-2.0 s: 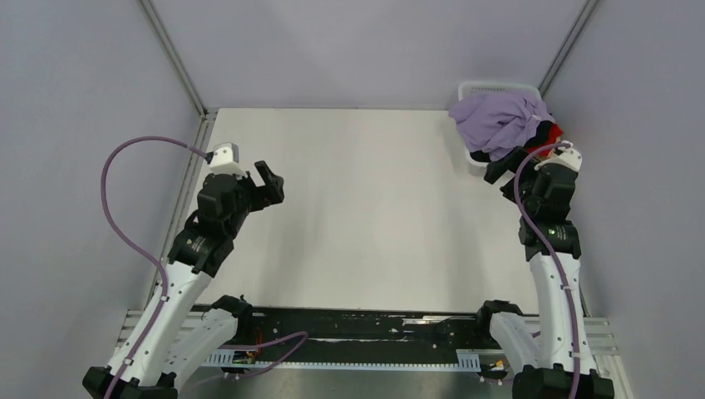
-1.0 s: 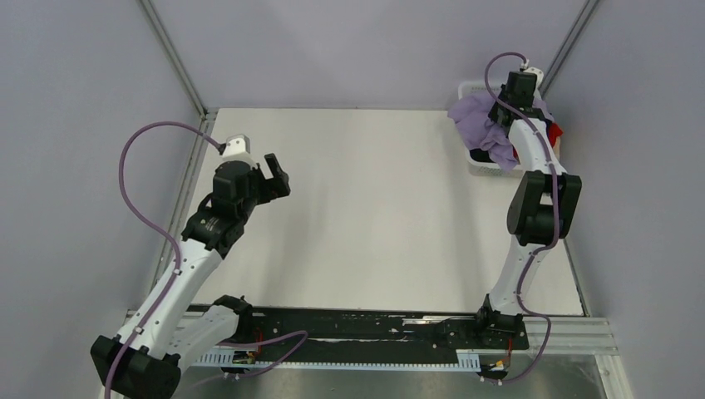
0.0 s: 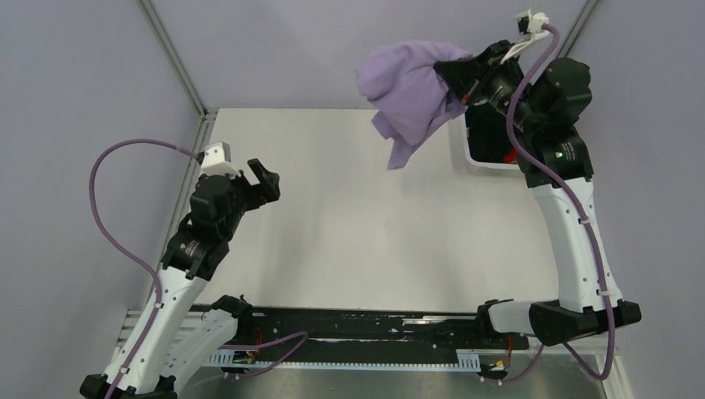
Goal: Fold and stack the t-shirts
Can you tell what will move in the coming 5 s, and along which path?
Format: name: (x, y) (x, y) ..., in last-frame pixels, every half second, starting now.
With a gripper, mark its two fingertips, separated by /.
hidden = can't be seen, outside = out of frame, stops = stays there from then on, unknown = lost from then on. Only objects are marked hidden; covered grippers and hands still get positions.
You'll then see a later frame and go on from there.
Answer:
purple t-shirt: (410, 97) (391, 204) (396, 205) (397, 205) (397, 205) (397, 205) (398, 207) (394, 194) (392, 159) (377, 157) (363, 165)
robot's left gripper: (245, 183)/(277, 174) (249, 191)/(279, 182) (272, 210)/(300, 204) (315, 236)/(341, 237) (350, 238)/(372, 245) (371, 239)/(374, 240) (359, 240)/(359, 240) (347, 209)/(347, 209) (274, 121)/(274, 121) (252, 110)/(252, 110) (200, 81)/(200, 81)
robot's right gripper: (439, 63)/(440, 63) (406, 172)/(419, 176) (403, 191)/(435, 192) (429, 205)/(458, 219) (435, 204)/(460, 220) (437, 200)/(460, 215) (432, 203)/(449, 213) (434, 177)/(435, 178) (479, 96)/(480, 96) (478, 92)/(479, 92) (496, 75)/(497, 74)

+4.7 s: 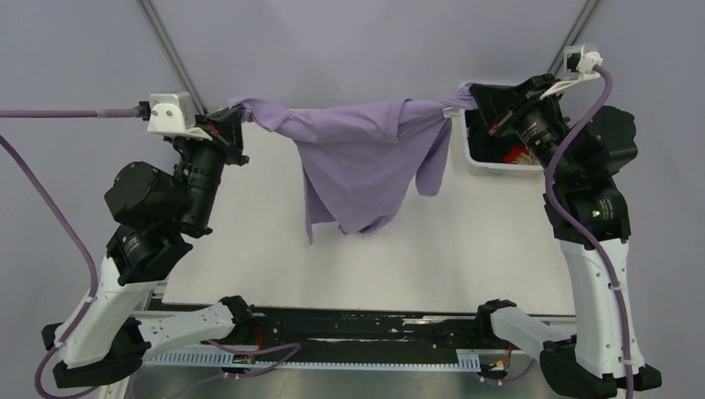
purple t-shirt: (360, 155) (364, 170) (366, 189) (370, 207) (374, 217) (373, 216) (359, 209) (350, 191) (349, 186) (349, 189) (350, 193)
robot's left gripper: (240, 103)/(240, 103) (154, 85)/(154, 85) (219, 48)/(219, 48) (270, 118)/(298, 118) (280, 147)/(310, 143) (303, 235)/(329, 229) (292, 200)/(311, 184) (306, 140)/(321, 122) (270, 168)/(295, 153) (293, 230)/(316, 215) (274, 238)/(300, 223)
robot's right gripper: (477, 85)/(478, 84) (522, 102)/(523, 100) (498, 45)/(499, 45) (412, 120)/(436, 126) (408, 147)/(434, 155) (405, 208)/(430, 218) (351, 226)/(376, 229) (332, 219)/(355, 217) (432, 179)/(454, 195) (439, 180)/(453, 191) (441, 193)/(442, 194)

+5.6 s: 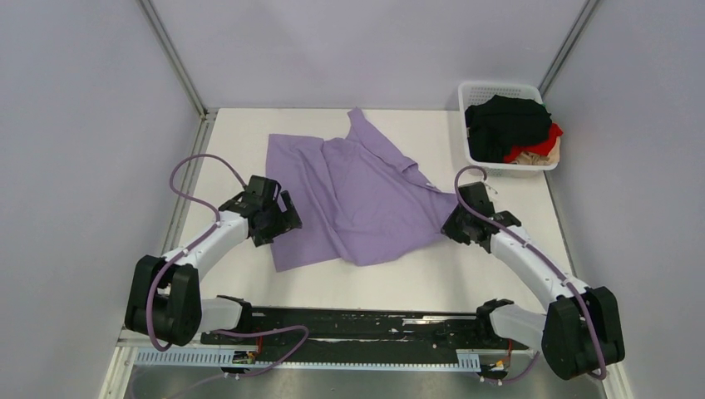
purple t-shirt: (350, 197) (346, 194) (340, 190) (336, 187) (336, 187) (334, 182) stops
robot's left gripper: (273, 239)/(299, 226) (265, 229)/(292, 216) (261, 233)/(289, 220) (270, 273)/(297, 262) (283, 262)/(293, 257) (277, 244)/(277, 244) (256, 232)/(256, 232) stops
robot's right gripper: (443, 230)/(444, 231) (410, 160)/(411, 160) (376, 143)/(400, 151) (419, 159)/(447, 173) (423, 169)/(451, 182) (407, 166)/(433, 177) (385, 167)/(411, 176) (387, 159)/(413, 168) (385, 155)/(406, 162) (393, 159)/(407, 163) (393, 151)/(403, 155)

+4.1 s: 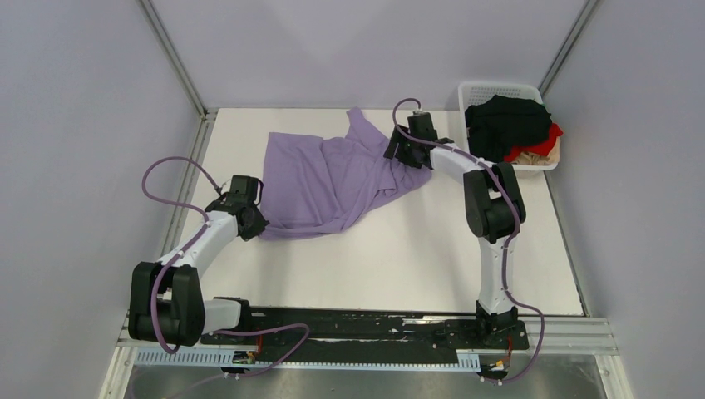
purple t-shirt: (333, 179) (333, 179) (333, 179) (333, 179) (335, 174) (344, 156) (330, 171) (380, 251) (359, 247) (365, 242) (365, 242)
robot's left gripper: (258, 231)/(258, 231) (258, 231)/(258, 231) (259, 231)/(259, 231) (259, 230)/(259, 230) (258, 220)/(258, 220) (223, 154)/(223, 154) (115, 127)/(115, 127) (84, 139)/(84, 139) (229, 143)/(229, 143) (234, 149)/(256, 133) (260, 181)/(283, 166)
robot's right gripper: (387, 155)/(404, 161) (394, 158)/(407, 163) (394, 151)/(402, 154) (400, 154)/(404, 156) (406, 156)/(406, 157) (455, 106)/(456, 106) (567, 71)/(568, 70) (676, 72)/(677, 72) (473, 92)/(474, 92) (416, 112)/(443, 120) (398, 149)/(422, 161)

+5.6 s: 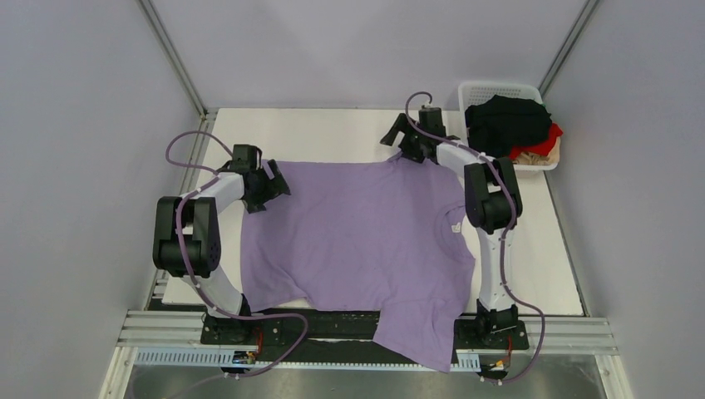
purple t-shirt: (365, 242) (365, 241) (365, 240) (363, 230) (368, 206) (368, 200) (368, 198) stops
robot's left gripper: (265, 207)/(288, 193) (261, 208)/(285, 194) (255, 204)/(281, 192) (263, 199)/(287, 187) (261, 173)/(284, 161) (252, 172)/(276, 159) (252, 254)/(278, 240) (258, 277)/(271, 262) (261, 261)/(264, 257) (247, 246)/(247, 246) (245, 242)/(245, 242)
robot's right gripper: (383, 142)/(404, 154) (361, 117)/(382, 123) (395, 157)/(422, 165) (413, 177)/(440, 188) (412, 134)/(435, 145) (412, 131)/(437, 140) (429, 150)/(459, 163) (440, 167)/(468, 182) (445, 166)/(472, 183) (445, 186)/(473, 202) (411, 282)/(436, 283)

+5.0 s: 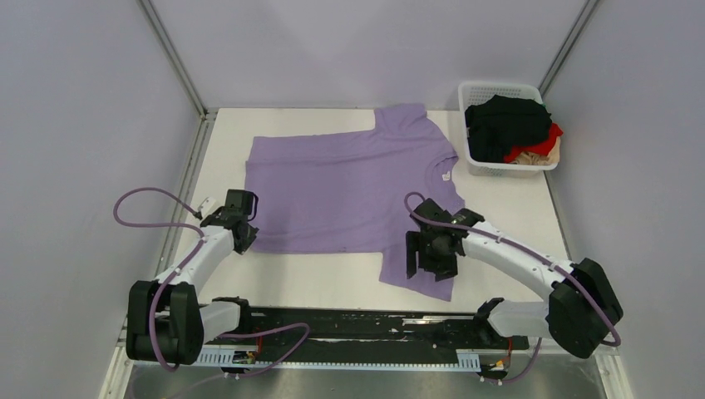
purple t-shirt: (362, 197) (362, 197) (359, 203) (357, 201) (357, 192) (356, 182) (356, 181) (356, 181) (356, 181) (359, 186) (363, 195)
robot's left gripper: (244, 242)/(244, 242) (245, 242)/(245, 242) (239, 252)/(239, 252) (244, 251)/(244, 251) (249, 217)/(249, 217) (244, 197)/(244, 197) (241, 199)/(250, 189) (243, 183)/(262, 161) (259, 210)/(279, 190) (258, 203)/(279, 185) (268, 202)/(288, 184)
robot's right gripper: (410, 276)/(436, 278) (423, 292)/(434, 293) (425, 310)/(426, 310) (417, 275)/(418, 275) (422, 217)/(423, 217) (431, 186)/(432, 187) (425, 162)/(432, 163) (402, 180)/(431, 183) (401, 165)/(429, 170) (401, 152)/(430, 156) (393, 204)/(422, 206)

